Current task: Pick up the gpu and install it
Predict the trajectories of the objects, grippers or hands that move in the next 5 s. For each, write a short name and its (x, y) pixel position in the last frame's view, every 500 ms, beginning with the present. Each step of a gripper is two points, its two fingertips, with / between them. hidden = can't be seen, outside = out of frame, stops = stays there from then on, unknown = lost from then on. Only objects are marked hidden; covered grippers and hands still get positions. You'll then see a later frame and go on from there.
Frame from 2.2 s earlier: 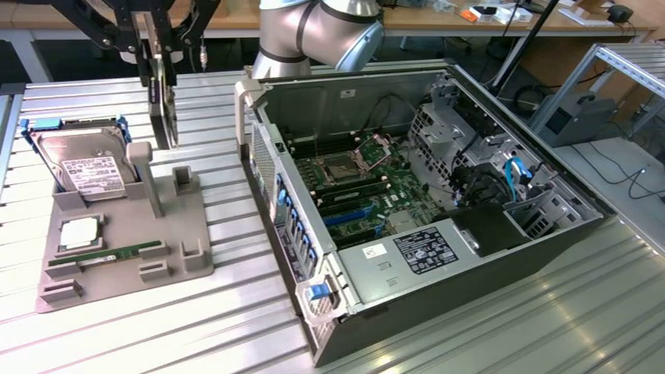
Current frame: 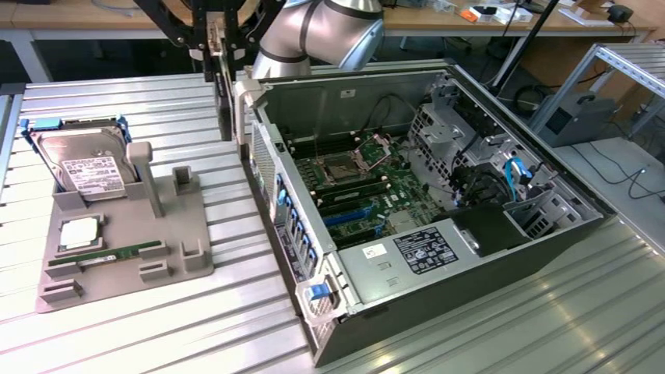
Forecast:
graphics card: (223, 90) (232, 89) (241, 88) (250, 87) (259, 87) (267, 86) (276, 85) (284, 85) (291, 85) (299, 84) (307, 84)
gripper: (228, 74)/(211, 75) (238, 74)/(223, 74) (245, 73)/(229, 74) (253, 73)/(238, 73) (263, 72)/(248, 73) (272, 72)/(257, 72) (277, 71)/(263, 72) (285, 71)/(270, 71) (291, 70)/(277, 71) (300, 70)/(286, 70) (307, 69)/(293, 70)

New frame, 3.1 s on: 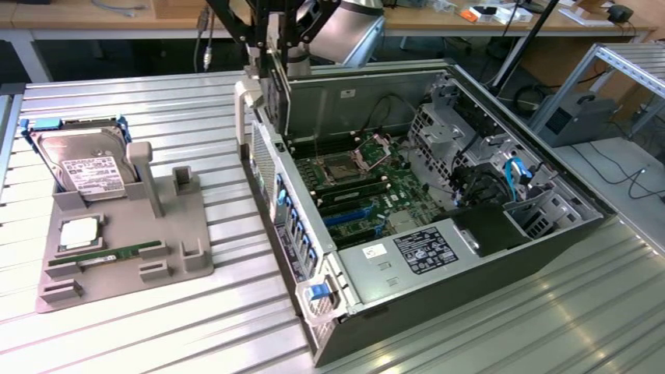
graphics card: (277, 85) (285, 85) (293, 85) (301, 84) (308, 84) (315, 84) (322, 83) (329, 83) (338, 82) (348, 82) (357, 81)
gripper: (279, 71)/(264, 72) (285, 71)/(271, 71) (293, 70)/(279, 71) (302, 70)/(288, 70) (308, 69)/(294, 70) (313, 69)/(299, 69) (318, 69)/(305, 69) (327, 68)/(314, 69) (337, 68)/(324, 68) (346, 67)/(334, 67) (359, 66)/(347, 66)

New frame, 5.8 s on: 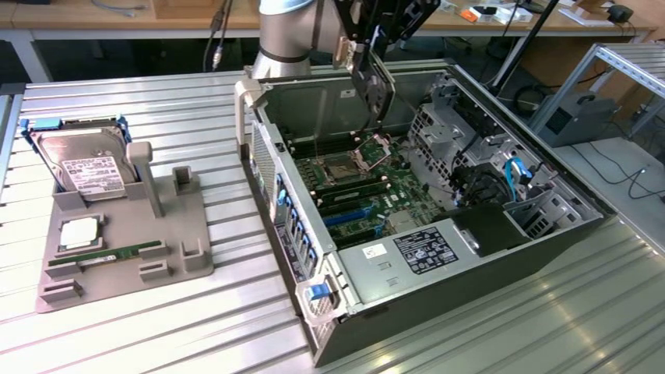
graphics card: (372, 80) (380, 79) (387, 78) (392, 77) (395, 77) (397, 77) (400, 77) (403, 77) (404, 78) stops
gripper: (372, 65)/(360, 66) (379, 65)/(368, 65) (387, 65)/(375, 65) (393, 64)/(381, 65) (398, 64)/(387, 64) (403, 64)/(392, 65) (405, 64)/(394, 65) (405, 64)/(394, 65) (405, 66)/(394, 66) stops

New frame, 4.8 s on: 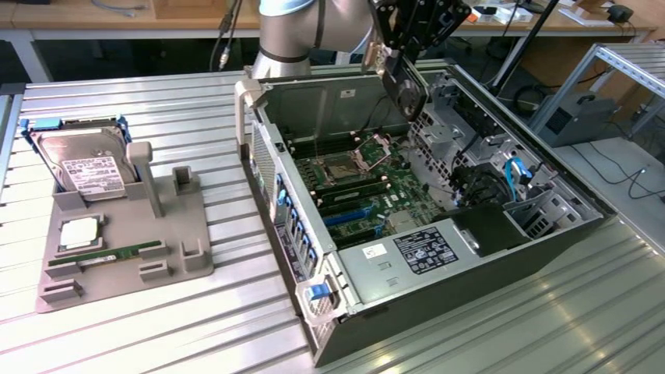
graphics card: (403, 82) (402, 84) (402, 86) (401, 87) (401, 89) (400, 90) (400, 92) (400, 94) stops
gripper: (404, 70)/(393, 70) (403, 72)/(392, 72) (402, 75)/(392, 75) (402, 76)/(391, 77) (402, 78)/(391, 79) (401, 79)/(391, 80) (401, 81)/(391, 82) (401, 82)/(391, 83) stops

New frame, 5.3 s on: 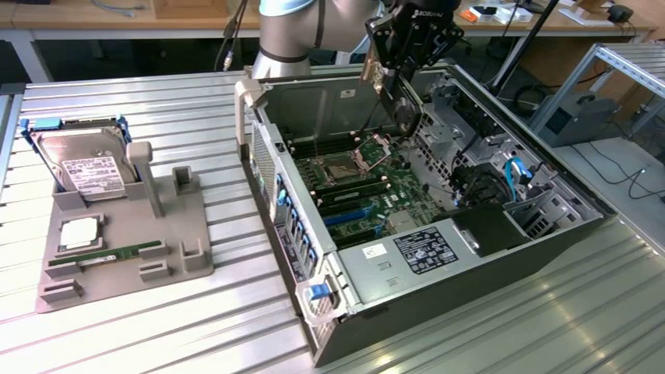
graphics card: (399, 99) (399, 100) (399, 102) (398, 103) (398, 104) (398, 106) (397, 107) (397, 108) stops

